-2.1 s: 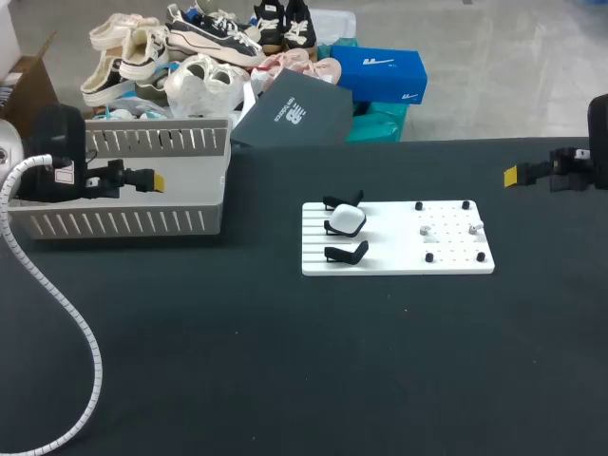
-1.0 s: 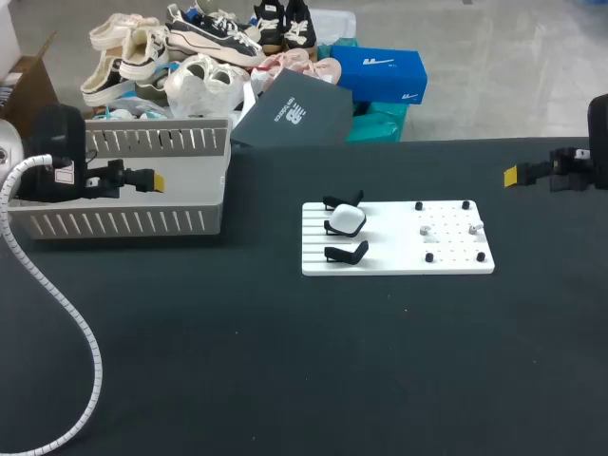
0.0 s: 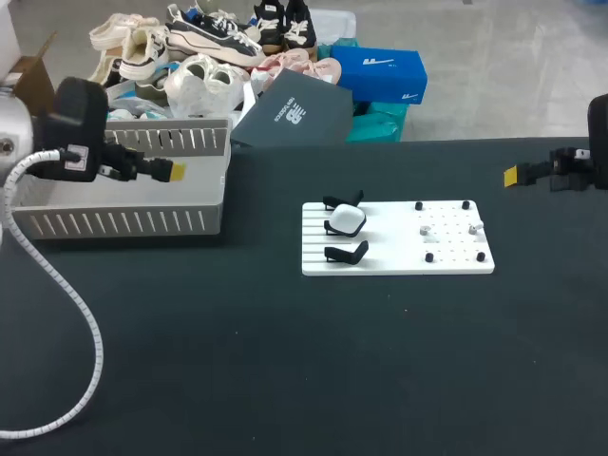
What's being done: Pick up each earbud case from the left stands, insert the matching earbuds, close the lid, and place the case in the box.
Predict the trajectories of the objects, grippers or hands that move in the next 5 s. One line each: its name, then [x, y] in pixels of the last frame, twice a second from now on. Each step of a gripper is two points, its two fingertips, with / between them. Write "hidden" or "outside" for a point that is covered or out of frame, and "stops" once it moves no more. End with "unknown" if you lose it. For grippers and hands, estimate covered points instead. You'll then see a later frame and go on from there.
robot's left gripper: [143, 159]/[182, 172] [177, 131]/[197, 165] [222, 139]/[228, 179] [261, 163]/[263, 199] [284, 179]/[288, 209] [301, 195]/[303, 221] [317, 205]/[318, 226] [326, 210]/[327, 230] [332, 211]/[333, 228] [338, 212]/[339, 228] [340, 213]/[341, 229]

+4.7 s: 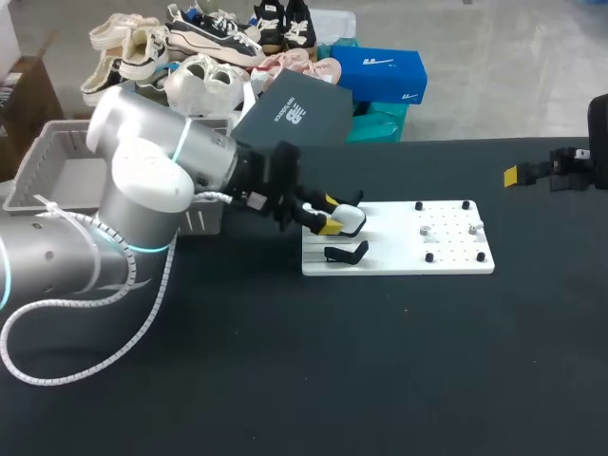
white earbud case: [347, 219] [347, 219] [347, 219] [349, 206] [350, 193] [350, 188] [349, 191] [351, 195] [367, 215] [379, 220] [381, 220]
robot's left gripper: [340, 214]/[340, 230] [341, 214]/[342, 228] [342, 217]/[343, 227] [340, 199]/[340, 209] [344, 179]/[344, 189] [348, 187]/[347, 198] [345, 189]/[345, 201] [346, 192]/[347, 204] [363, 212]/[363, 224] [375, 218]/[375, 230] [379, 218]/[379, 230]
robot's right gripper: [509, 181]/[551, 185] [509, 181]/[551, 185] [509, 181]/[551, 185] [509, 181]/[551, 185] [509, 181]/[551, 185] [509, 181]/[551, 185] [509, 181]/[551, 185] [509, 181]/[551, 185] [504, 184]/[546, 183] [480, 208]/[517, 191] [450, 237]/[484, 210]

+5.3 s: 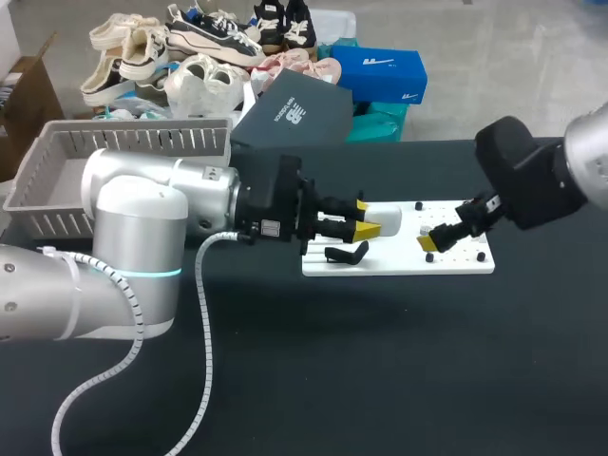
white earbud case: [383, 220] [383, 220] [383, 220] [383, 220] [382, 220] [382, 218] [382, 216] [378, 211] [374, 202] stops
robot's left gripper: [379, 218]/[379, 229] [379, 218]/[379, 229] [379, 218]/[379, 229] [379, 218]/[379, 229] [379, 218]/[379, 229] [378, 217]/[378, 229] [379, 217]/[379, 229] [372, 206]/[372, 219] [369, 202]/[369, 214] stops
robot's right gripper: [427, 244]/[461, 215] [402, 237]/[439, 214] [391, 232]/[428, 212] [391, 228]/[430, 210] [393, 226]/[432, 209] [392, 221]/[431, 204] [393, 198]/[433, 179] [446, 202]/[491, 182] [466, 224]/[509, 196] [470, 227]/[506, 202] [472, 228]/[499, 212]

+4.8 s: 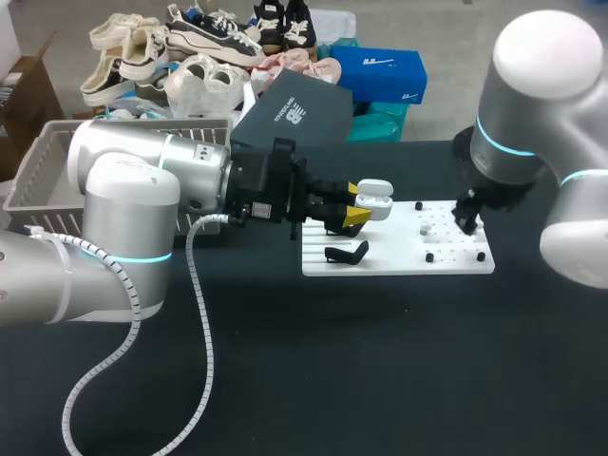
robot's right gripper: [471, 229]/[504, 208] [472, 229]/[495, 215] [474, 230]/[493, 219] [475, 232]/[493, 222] [474, 232]/[489, 223] [477, 230]/[484, 226] [479, 211]/[486, 207] [463, 183]/[471, 178] [419, 189]/[428, 183] [393, 191]/[401, 186] [397, 200]/[406, 195]

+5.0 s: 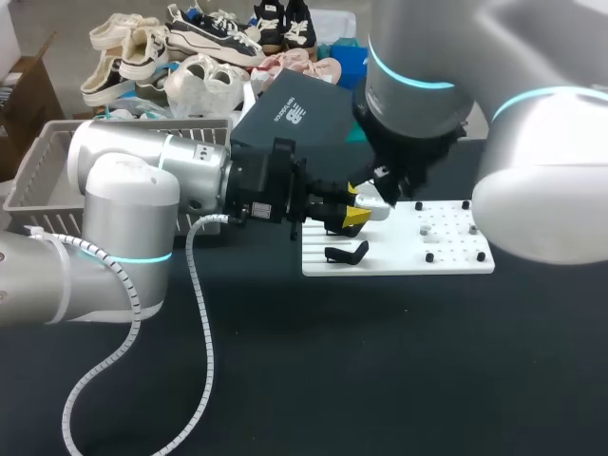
white earbud: hidden hidden [397, 202] [395, 199] [391, 196] [386, 192] stops
robot's right gripper: [397, 200]/[406, 195] [399, 214]/[409, 210] [394, 208]/[404, 206] [392, 200]/[403, 199] [391, 203]/[401, 203] [382, 196]/[392, 196] [384, 190]/[395, 191] [385, 194]/[396, 195] [383, 196]/[394, 196] stops

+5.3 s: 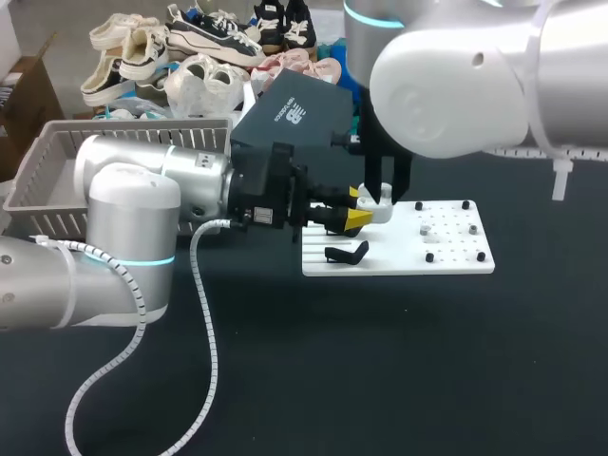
white earbud case: [375, 203] [375, 203] [375, 203] [375, 203] [372, 204] [356, 206] stops
white earbud: [385, 194] [383, 199] [383, 200] [383, 200] [380, 201] [365, 203] stops
robot's left gripper: [371, 205]/[371, 217] [371, 205]/[371, 217] [371, 205]/[371, 217] [371, 205]/[371, 217] [369, 206]/[369, 218] [353, 207]/[353, 219] stops
robot's right gripper: [384, 200]/[394, 201] [378, 203]/[395, 203] [379, 183]/[404, 184] [431, 193]/[462, 199] [434, 203]/[468, 212] [423, 210]/[453, 218] [416, 220]/[442, 226] [415, 225]/[439, 230] [418, 227]/[439, 232] [420, 228]/[436, 232] [422, 230]/[434, 233]

